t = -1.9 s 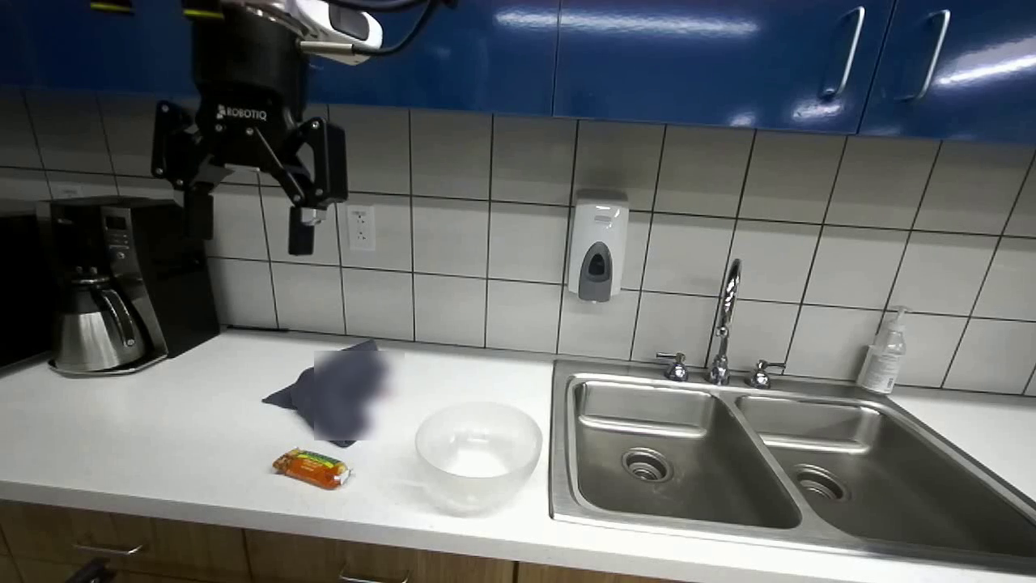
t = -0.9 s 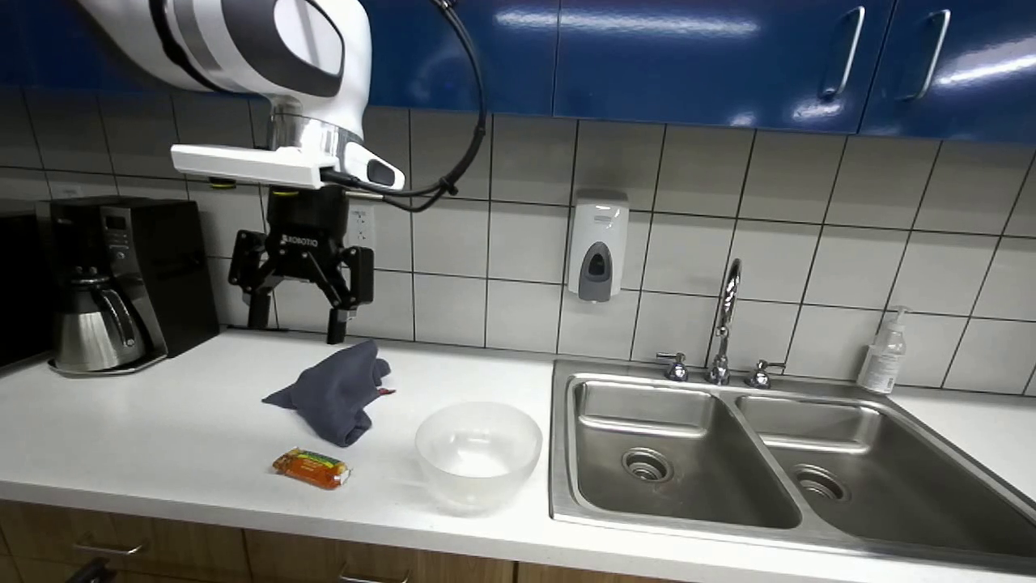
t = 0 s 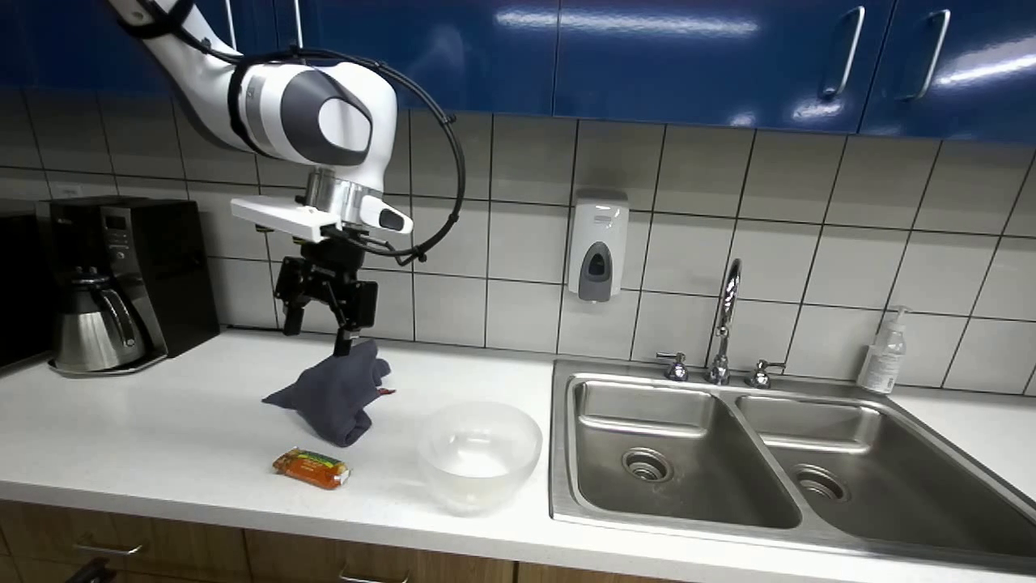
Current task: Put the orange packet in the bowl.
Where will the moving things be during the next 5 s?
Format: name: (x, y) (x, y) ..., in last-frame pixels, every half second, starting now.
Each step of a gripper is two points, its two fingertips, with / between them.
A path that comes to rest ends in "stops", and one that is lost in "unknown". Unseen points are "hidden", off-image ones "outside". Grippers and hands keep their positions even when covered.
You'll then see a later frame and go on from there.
gripper: (342, 355)/(293, 337) (319, 367)/(281, 347) (312, 389)/(281, 368) (313, 415)/(289, 391) (318, 437)/(303, 409) (316, 460)/(308, 428) (320, 473)/(316, 439) (330, 471)/(327, 439) (328, 470)/(324, 438) (311, 456)/(306, 426) (310, 462)/(305, 432)

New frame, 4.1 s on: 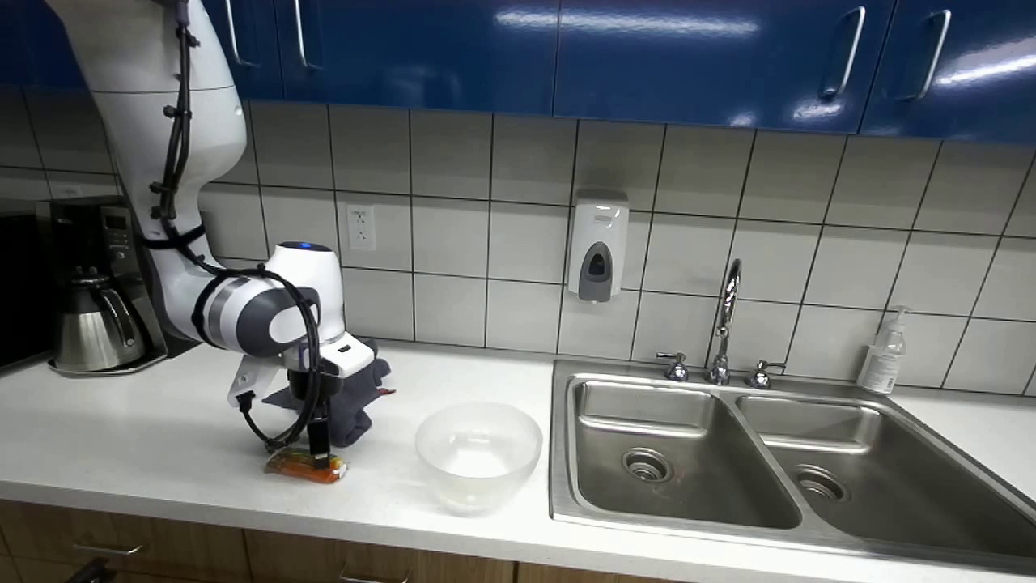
orange snack packet: (306, 465) (306, 465) (306, 466) (306, 466) (306, 466) (306, 466) (307, 466) (308, 464) (314, 449) (334, 428) (368, 404)
gripper: (324, 465)/(320, 434) (309, 457)/(303, 426) (311, 465)/(306, 434) (308, 477)/(303, 445) (307, 477)/(302, 446) (306, 482)/(302, 450) (310, 487)/(306, 458) (314, 476)/(311, 462) (318, 464)/(313, 452) (336, 436)/(329, 425) (364, 408)/(354, 399)

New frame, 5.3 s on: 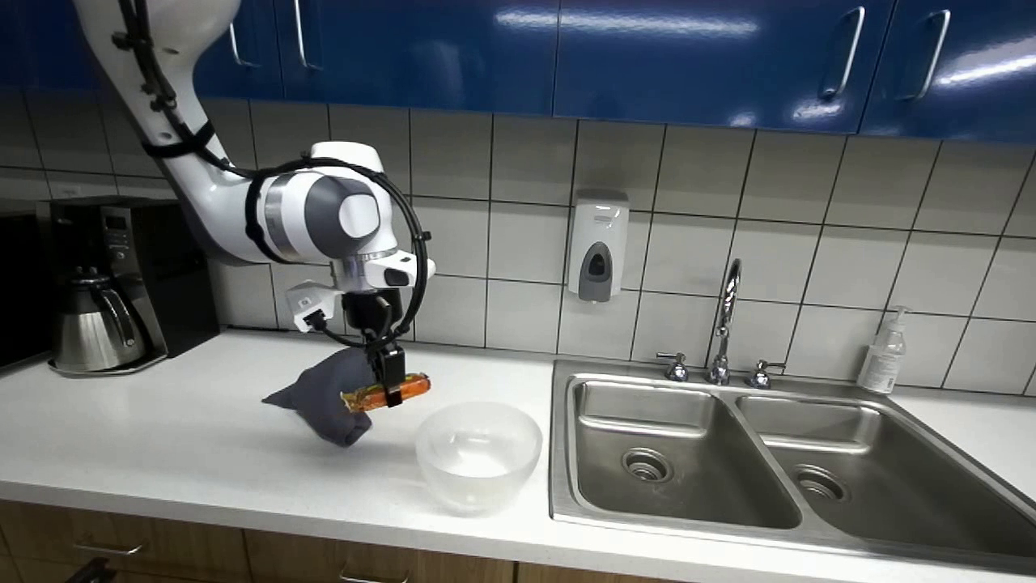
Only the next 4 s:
orange snack packet: (385, 392) (445, 397) (486, 406) (500, 425) (499, 426) (483, 464) stops
gripper: (394, 404)/(384, 394) (454, 411)/(443, 400) (495, 420)/(483, 408) (513, 438)/(501, 427) (511, 438)/(496, 429) (498, 426)/(470, 411) (489, 417)/(458, 402) (459, 412)/(421, 396) (389, 422)/(348, 406)

